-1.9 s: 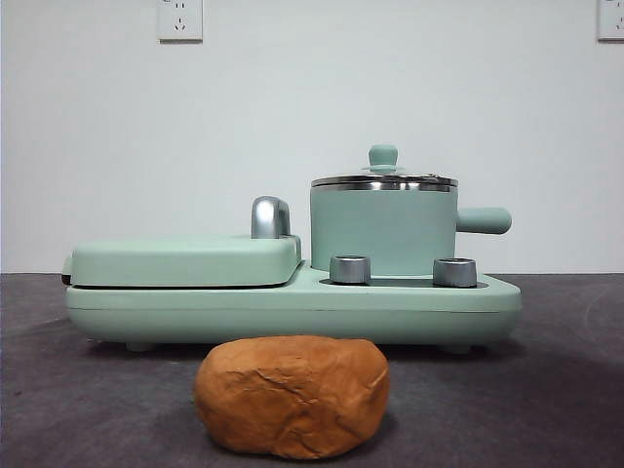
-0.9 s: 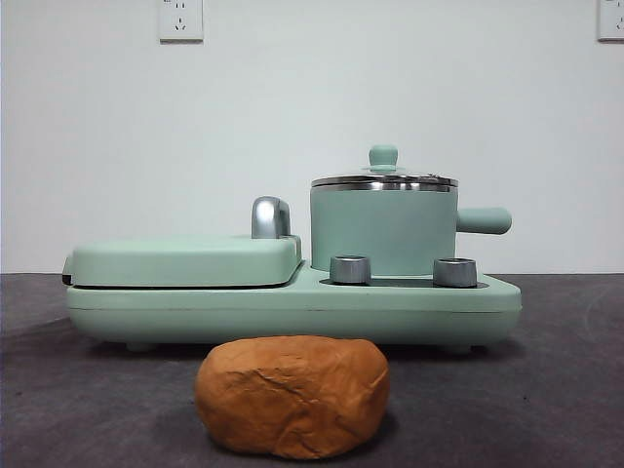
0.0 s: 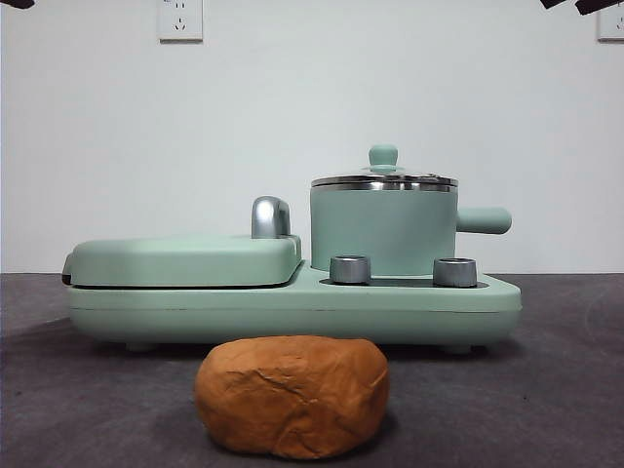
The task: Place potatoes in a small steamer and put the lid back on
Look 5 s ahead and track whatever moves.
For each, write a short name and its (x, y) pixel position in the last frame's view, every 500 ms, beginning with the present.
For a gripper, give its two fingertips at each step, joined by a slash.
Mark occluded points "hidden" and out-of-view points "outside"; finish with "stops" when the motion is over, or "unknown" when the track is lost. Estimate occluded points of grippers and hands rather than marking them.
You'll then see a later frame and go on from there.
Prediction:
glass lid with green knob: (384, 172) (384, 172) (384, 172) (384, 172) (384, 172) (384, 172) (384, 172) (384, 172) (384, 172) (383, 167) (361, 87)
left gripper: (63, 0)/(33, 5) (94, 0)/(63, 0) (189, 3)/(159, 5) (317, 64)/(287, 82) (378, 115)/(348, 123) (404, 139)/(375, 143) (406, 151)/(375, 155) (406, 164)/(379, 166) (403, 162)/(389, 164) (402, 159)/(389, 161) (379, 69)/(366, 74)
right gripper: (546, 8)/(582, 14) (533, 19)/(570, 25) (494, 22)/(533, 30) (497, 0)/(535, 6) outside outside outside outside outside outside outside

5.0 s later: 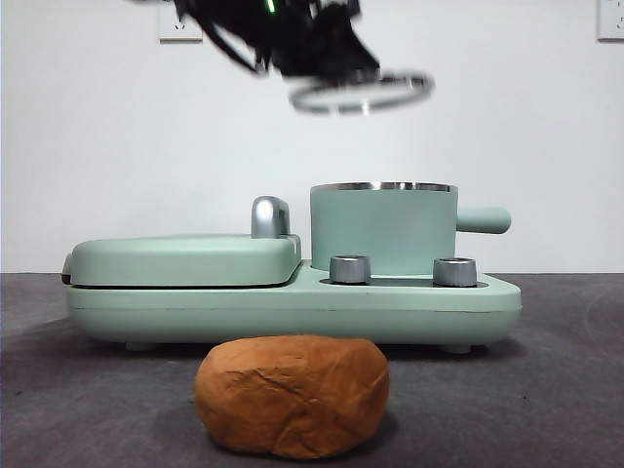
brown potato: (292, 397) (292, 397) (292, 397) (292, 397) (292, 397) (292, 397) (292, 397) (365, 332) (494, 76) (414, 91) (382, 173)
right gripper: outside outside outside (302, 17)/(338, 57) (255, 242)/(295, 228) (260, 377)/(293, 350) (268, 426)/(293, 390) (357, 333)/(374, 314) (474, 74)/(507, 66) (394, 87)/(424, 85) (366, 172)/(390, 169)

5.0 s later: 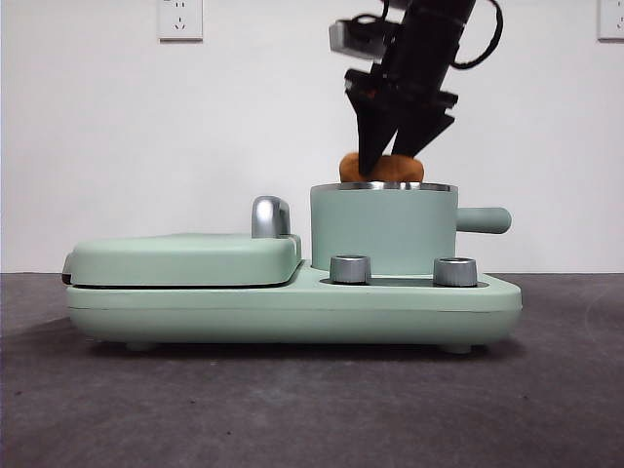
glass lid with green knob: hidden hidden hidden hidden hidden hidden (325, 17) (364, 87) (370, 141) (370, 150) (374, 159)
left gripper: outside outside outside outside outside outside outside (380, 66)/(366, 72) (388, 126)/(376, 130) (389, 137)/(377, 141) (393, 148)/(380, 151)
right gripper: (365, 175)/(389, 173) (370, 211)/(392, 206) (362, 212)/(394, 204) outside outside outside outside outside outside outside outside

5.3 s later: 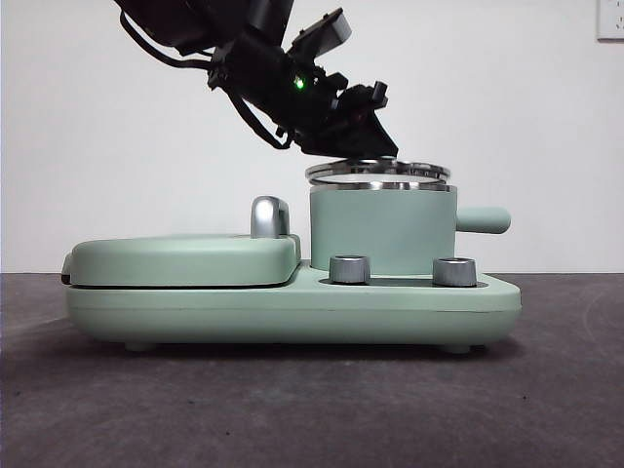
left gripper: (397, 154)/(384, 157) (403, 160)/(389, 163) (403, 160)/(390, 163) (403, 160)/(389, 163) (403, 160)/(389, 163) (403, 161)/(386, 163) (408, 162)/(370, 163) (362, 78)/(317, 96) (316, 0)/(274, 32) outside outside

